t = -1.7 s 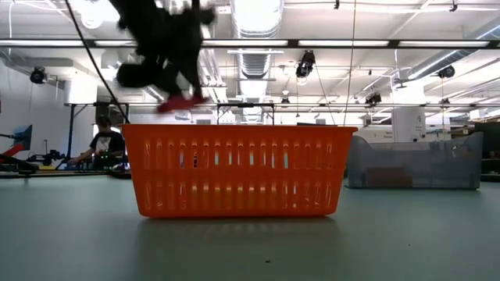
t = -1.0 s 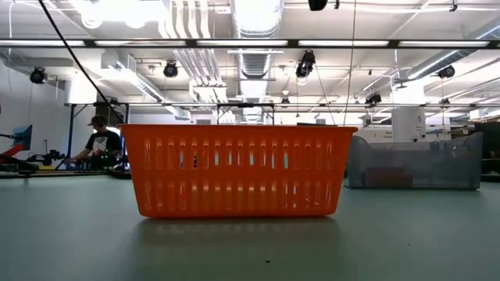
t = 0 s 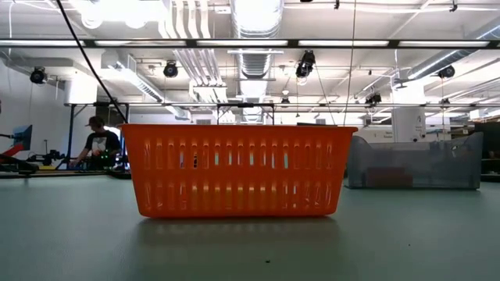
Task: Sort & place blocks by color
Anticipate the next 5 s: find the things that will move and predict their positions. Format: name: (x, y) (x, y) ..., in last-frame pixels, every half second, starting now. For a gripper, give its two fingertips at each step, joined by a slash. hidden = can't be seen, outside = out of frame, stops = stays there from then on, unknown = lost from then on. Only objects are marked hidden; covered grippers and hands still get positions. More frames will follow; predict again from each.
long red block: hidden (295, 20) (352, 91) (394, 135) (400, 162) (401, 182) stops
robot's left gripper: outside outside outside outside outside (243, 3)/outside (177, 82)/(196, 63) (173, 47)/(186, 25) (165, 29)/(175, 10) (163, 27)/(173, 9) (161, 25)/(170, 7)
robot's right gripper: outside outside (353, 94)/(354, 98) (400, 143)/(397, 144) (403, 150)/(397, 151) (394, 132)/(392, 134) (337, 81)/(343, 88) (272, 65)/(280, 74) (253, 108)/(271, 117) (245, 151)/(268, 156) (246, 170)/(269, 173)

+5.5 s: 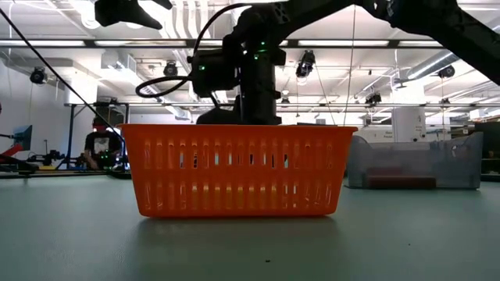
short red block: hidden hidden hidden (302, 112) (363, 117) (416, 129) (438, 170) (447, 179) stops
robot's left gripper: (161, 26)/(170, 8) (161, 26)/(170, 9) (163, 30)/(173, 13) (165, 31)/(175, 14) (167, 35)/(178, 17) (172, 38)/(184, 21) (178, 39)/(191, 21) (178, 49)/(193, 32) (117, 104)/(139, 96) (123, 102)/(143, 94) (130, 95)/(149, 86)
robot's right gripper: (246, 187)/(268, 188) (249, 186)/(265, 187) (259, 148)/(275, 151) (277, 93)/(291, 101) (353, 102)/(364, 107) (415, 134)/(427, 136) (427, 147)/(443, 147) (413, 140)/(431, 141) (335, 88)/(351, 98) (303, 59)/(317, 73) (278, 74)/(293, 87)

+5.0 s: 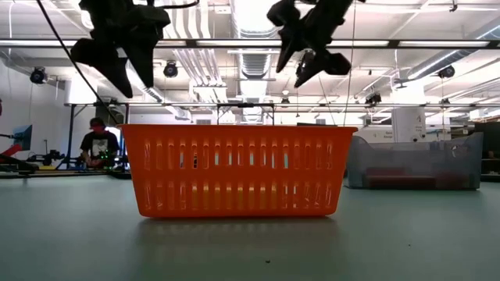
yellow cylinder block: hidden hidden hidden hidden hidden hidden (242, 100) (253, 63) (267, 45) (259, 53) (244, 63)
robot's left gripper: (130, 95)/(149, 86) (130, 75)/(148, 63) (130, 66)/(148, 53) (130, 67)/(148, 55) stops
robot's right gripper: (278, 74)/(293, 87) (258, 107)/(274, 115) (241, 144)/(257, 149) (245, 179)/(260, 180) (247, 184)/(254, 184) (245, 160)/(252, 161) (239, 100)/(246, 105) (261, 61)/(266, 69) (284, 31)/(286, 45) (262, 34)/(263, 52) (249, 54)/(251, 75)

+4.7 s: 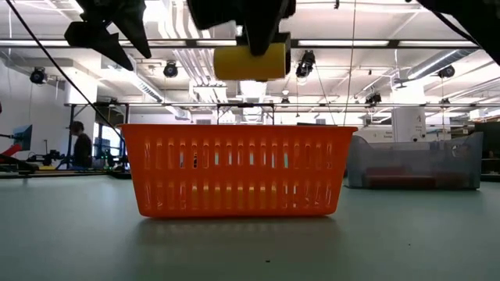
yellow cylinder block: (249, 62) (240, 64) (237, 139) (246, 192) (252, 194) stops
robot's left gripper: (132, 68)/(148, 57) (132, 68)/(148, 57) (132, 68)/(148, 57) (127, 71)/(143, 57) (98, 76)/(119, 56) outside/(8, 67) outside outside outside outside outside
robot's right gripper: (258, 53)/(260, 71) (244, 54)/(247, 75) (241, 51)/(245, 82) (246, 57)/(249, 81) (248, 40)/(248, 50) (258, 19)/(259, 26) (260, 14)/(261, 21) stops

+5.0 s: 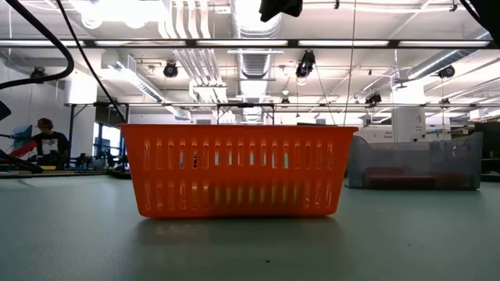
plain wooden block: hidden hidden (12, 62) (95, 49) (193, 23) (224, 3) (236, 6) (258, 33) (274, 52) hidden hidden
robot's left gripper: outside outside outside (130, 48)/(136, 37) (195, 19)/(199, 8) outside outside (258, 21)/(261, 13) (263, 83)/(268, 78) (248, 138)/(254, 136) (250, 145)/(256, 142)
robot's right gripper: (261, 15)/(262, 20) (263, 16)/(264, 20) (269, 3)/(270, 7) outside outside outside outside outside outside outside outside

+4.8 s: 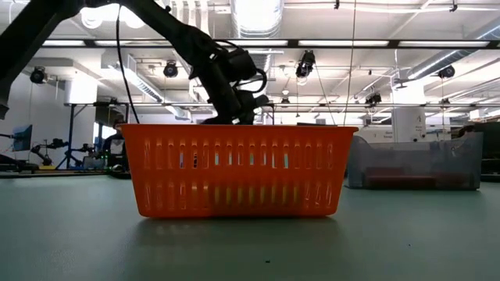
robot's left gripper: (245, 147)/(251, 145) (259, 140)/(265, 136) (258, 140)/(267, 135) (262, 110)/(270, 100) (205, 69)/(213, 55) (75, 83)/(87, 69) outside outside outside outside outside

